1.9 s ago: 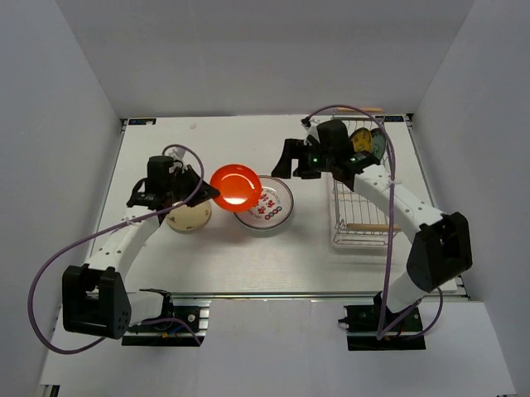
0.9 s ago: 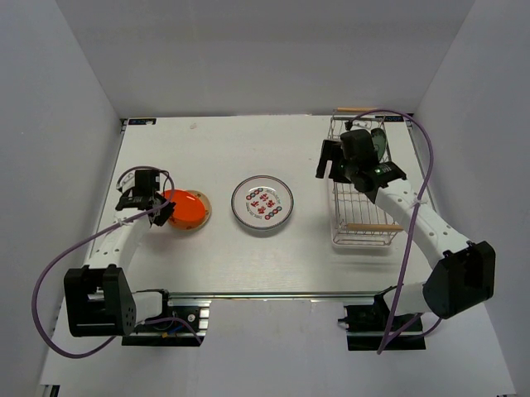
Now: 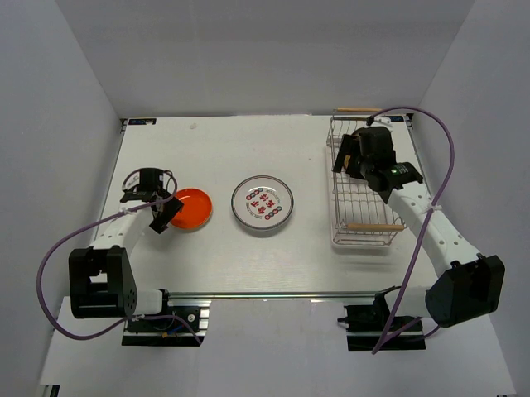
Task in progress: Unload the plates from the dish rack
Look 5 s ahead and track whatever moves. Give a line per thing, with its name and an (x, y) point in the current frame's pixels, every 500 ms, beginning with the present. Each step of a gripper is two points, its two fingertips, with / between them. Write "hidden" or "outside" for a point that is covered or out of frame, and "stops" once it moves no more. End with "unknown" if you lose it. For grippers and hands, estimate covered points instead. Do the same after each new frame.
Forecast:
yellow patterned plate: (354, 153) (354, 155) (355, 154) (357, 149) (373, 126) (308, 170) (270, 198) (258, 202) (217, 193) (189, 198) (186, 206)
robot's left gripper: (165, 226)/(178, 211) (159, 215)/(177, 194) (158, 202)/(177, 182) (158, 200)/(177, 180) (172, 193)/(191, 176) (212, 191)/(226, 183) (234, 199)/(245, 195) (239, 198)/(239, 198) (201, 196)/(201, 196) (168, 207)/(168, 207) (168, 212)/(169, 211)
robot's right gripper: (339, 163)/(365, 168) (354, 145)/(381, 150) (359, 147)/(374, 148) (368, 145)/(369, 145) (389, 125)/(390, 125) (321, 167)/(322, 167) (280, 193)/(280, 193) (270, 194)/(271, 195) (280, 176)/(299, 177) (316, 168)/(339, 173) (324, 168)/(347, 174)

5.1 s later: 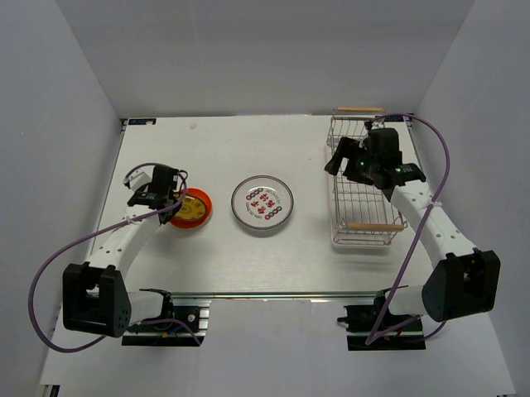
blue-green patterned plate: hidden hidden (370, 154) (370, 154) (372, 147) (376, 135) (351, 139) (295, 171) (251, 195) (232, 198) (193, 204)
robot's left gripper: (165, 214)/(171, 208) (161, 222)/(180, 203) (176, 190)/(198, 174) (177, 188)/(199, 173) (174, 187)/(196, 172) (171, 183)/(194, 168) (201, 179)/(221, 170) (224, 186)/(241, 182) (230, 195)/(232, 195) (211, 194)/(211, 194) (168, 211)/(168, 211)
robot's right gripper: (326, 167)/(349, 174) (344, 166)/(368, 174) (369, 147)/(395, 153) (372, 141)/(392, 144) (386, 142)/(386, 142) (395, 133)/(395, 133) (364, 138)/(364, 138) (294, 175)/(294, 175) (269, 182)/(269, 182) (266, 174)/(285, 172) (298, 175)/(323, 175)

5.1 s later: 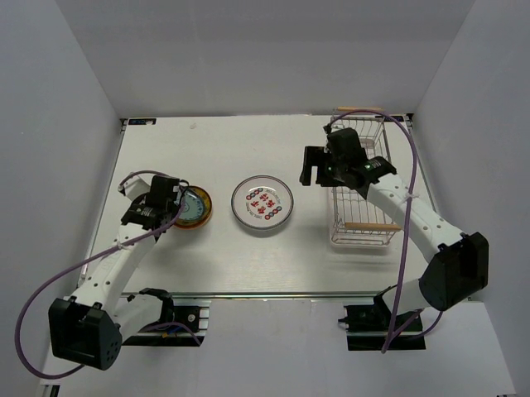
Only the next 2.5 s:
robot's left gripper: (166, 212)/(166, 212) (162, 219)/(170, 209) (165, 217)/(185, 198) (185, 182)/(209, 176) (168, 188)/(195, 191) (165, 189)/(192, 192)
robot's right gripper: (301, 179)/(326, 179) (306, 180)/(331, 180) (310, 183)/(336, 183) (342, 184)/(370, 186) (362, 191)/(391, 196) (361, 193)/(390, 198)

